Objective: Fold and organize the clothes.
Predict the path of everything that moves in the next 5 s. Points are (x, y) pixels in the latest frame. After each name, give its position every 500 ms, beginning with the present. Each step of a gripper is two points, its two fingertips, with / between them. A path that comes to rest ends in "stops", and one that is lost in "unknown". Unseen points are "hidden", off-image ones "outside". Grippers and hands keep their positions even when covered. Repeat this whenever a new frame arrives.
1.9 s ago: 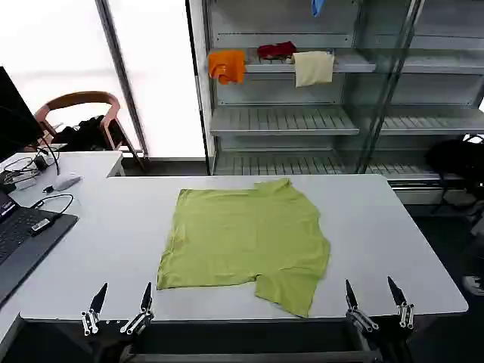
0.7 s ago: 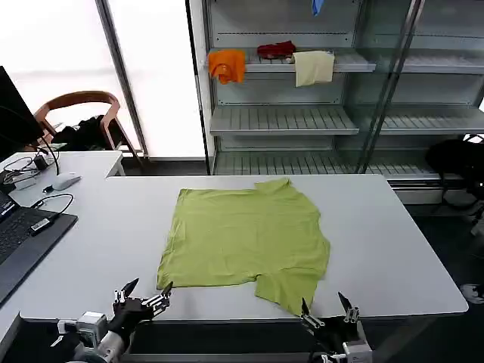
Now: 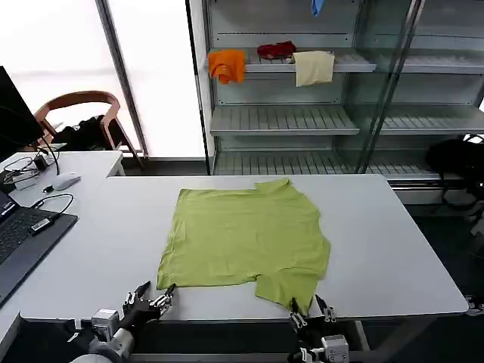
green t-shirt: (248, 240) (248, 239) (248, 237) (248, 229) (248, 221) stops
robot's left gripper: (163, 284)/(164, 284) (170, 285)/(170, 285) (167, 264)/(167, 264) (170, 240)/(170, 240) (176, 225)/(176, 225) (164, 222)/(189, 222) (147, 230)/(173, 232) (151, 242)/(177, 243) (150, 244)/(176, 244) (166, 243)/(180, 243) (176, 246)/(176, 246)
robot's right gripper: (300, 295)/(301, 295) (299, 293)/(299, 293) (309, 264)/(309, 264) (308, 234)/(308, 234) (294, 220)/(294, 220) (282, 227)/(304, 216) (303, 228)/(328, 220) (315, 241)/(341, 235) (309, 245)/(335, 239) (308, 245)/(326, 241) (315, 244)/(315, 244)

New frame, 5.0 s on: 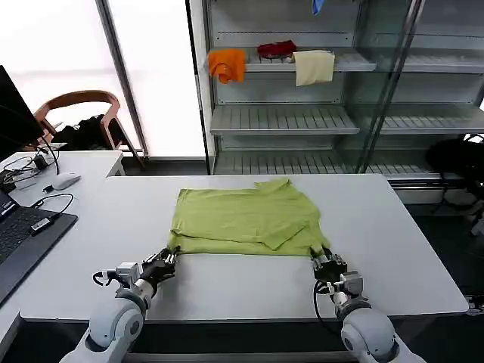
green t-shirt: (248, 220) (249, 223) (247, 235) (244, 249) (241, 264) (240, 267) (240, 267) (240, 267) (240, 267) (240, 265) (239, 261)
robot's left gripper: (176, 246)/(176, 246) (175, 245)/(175, 245) (163, 257)/(163, 257) (136, 290)/(166, 291) (129, 302)/(162, 304) (125, 271)/(159, 274) (140, 232)/(169, 234) (148, 228)/(173, 229) (157, 226)/(173, 227) (167, 228)/(167, 228) (165, 227)/(165, 227)
robot's right gripper: (315, 244)/(315, 244) (320, 245)/(320, 245) (323, 258)/(323, 258) (313, 291)/(342, 284) (322, 298)/(353, 292) (323, 244)/(353, 237) (283, 206)/(306, 199) (267, 207)/(287, 199) (265, 209)/(285, 201) (275, 208)/(275, 208) (274, 201)/(274, 201)

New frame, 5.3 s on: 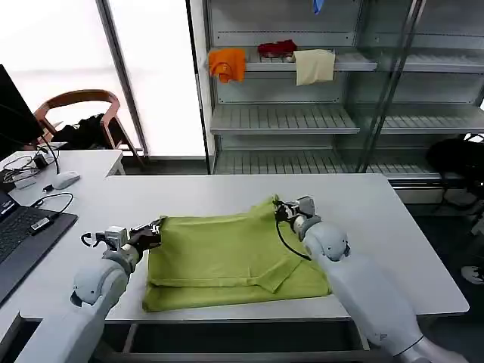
green t-shirt: (237, 259) (237, 260) (238, 267) (240, 274) (244, 277) (245, 277) (245, 277) (246, 277) (248, 276) (251, 274) (236, 272)
robot's left gripper: (163, 217)/(163, 217) (160, 220)/(160, 220) (159, 238)/(159, 238) (157, 256)/(158, 256) (151, 262)/(168, 269) (140, 257)/(166, 269) (134, 254)/(163, 262) (143, 268)/(172, 266) (170, 277)/(170, 276) (180, 276)/(180, 276) (166, 263)/(166, 263)
robot's right gripper: (272, 196)/(272, 196) (278, 205)/(278, 205) (292, 223)/(292, 223) (303, 238)/(303, 238) (293, 252)/(316, 241) (307, 244)/(334, 236) (324, 234)/(353, 226) (349, 237)/(381, 233) (358, 243)/(391, 240) stops

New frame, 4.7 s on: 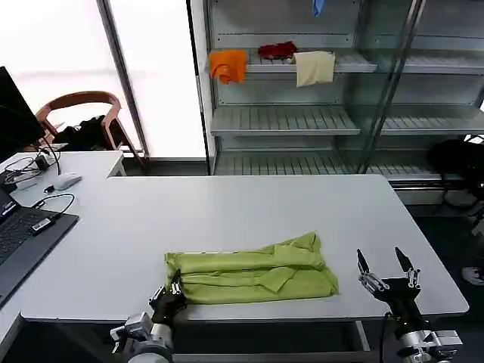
green t-shirt: (252, 274) (225, 271) (157, 267) (166, 265) (179, 267) (183, 269) (185, 271) (186, 271) (186, 271) stops
robot's left gripper: (179, 273)/(179, 273) (150, 256)/(150, 256) (82, 232)/(82, 232) (118, 223)/(118, 223) (185, 236)/(185, 236) (192, 243)/(220, 249) (205, 250)/(234, 262) (159, 249)/(189, 253) (142, 261)/(169, 258) (151, 264)/(154, 264) (160, 264)/(160, 264)

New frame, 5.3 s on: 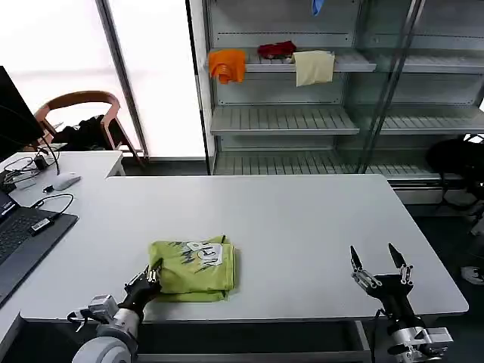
green t-shirt: (191, 269) (165, 263) (106, 244) (124, 251) (165, 248) (192, 248) (195, 250) (195, 249) (194, 249) (209, 248) (249, 245)
robot's left gripper: (160, 259)/(160, 259) (141, 250)/(141, 250) (82, 206)/(82, 206) (167, 249)/(167, 249) (199, 233)/(224, 242) (214, 204)/(243, 211) (177, 192)/(209, 200) (149, 213)/(182, 220) (149, 222)/(181, 228) (151, 224)/(183, 231) (156, 231)/(187, 237)
robot's right gripper: (353, 242)/(386, 240) (352, 240)/(385, 238) (351, 240)/(384, 237) (352, 240)/(384, 237) (347, 241)/(379, 238) (332, 241)/(363, 238) (267, 234)/(293, 231) (234, 240)/(242, 239) (223, 244)/(223, 244) (236, 234)/(236, 234) (280, 234)/(304, 230)

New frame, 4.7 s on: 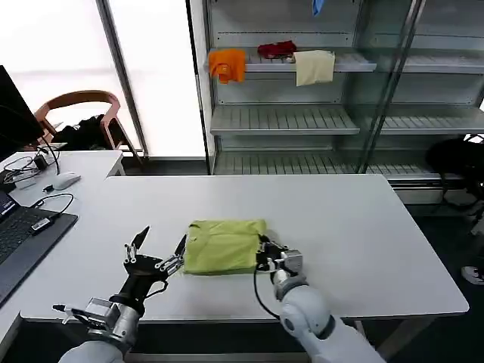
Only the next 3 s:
green t-shirt: (225, 247) (265, 244) stops
robot's left gripper: (152, 227)/(184, 233) (156, 232)/(188, 239) (154, 244)/(186, 251) (145, 260)/(178, 263) (142, 265)/(175, 267) stops
robot's right gripper: (257, 231)/(257, 231) (296, 229)/(320, 224) (353, 219)/(385, 217) (379, 256)/(417, 255) (378, 270)/(417, 269) (377, 279)/(415, 279) (376, 281)/(413, 282)

